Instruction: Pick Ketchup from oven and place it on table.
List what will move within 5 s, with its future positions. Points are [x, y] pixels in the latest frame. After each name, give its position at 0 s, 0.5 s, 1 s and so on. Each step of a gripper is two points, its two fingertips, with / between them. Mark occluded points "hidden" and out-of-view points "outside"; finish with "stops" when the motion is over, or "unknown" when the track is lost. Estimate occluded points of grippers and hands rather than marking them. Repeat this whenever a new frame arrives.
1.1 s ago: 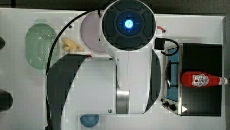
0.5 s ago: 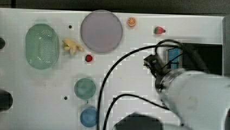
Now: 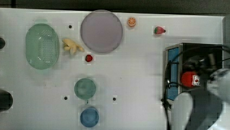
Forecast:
red ketchup bottle: [203, 79] [203, 79] [201, 81] [200, 76] [184, 66] [125, 39] [116, 57] [126, 64] stops
robot gripper: [208, 74]/[216, 96] [212, 73]/[216, 95] [201, 74]/[203, 88] [199, 69]/[202, 84] [183, 59]/[187, 73] [122, 33]/[127, 46] [114, 51]/[119, 62] [124, 59]/[128, 69] [124, 59]/[130, 72] [130, 51]/[137, 69] [136, 44]/[143, 65]

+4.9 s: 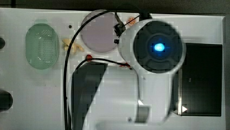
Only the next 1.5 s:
robot gripper: [136, 45]/[144, 66] [135, 39]/[141, 62] [134, 34]/[138, 58] [134, 31]/[136, 56]

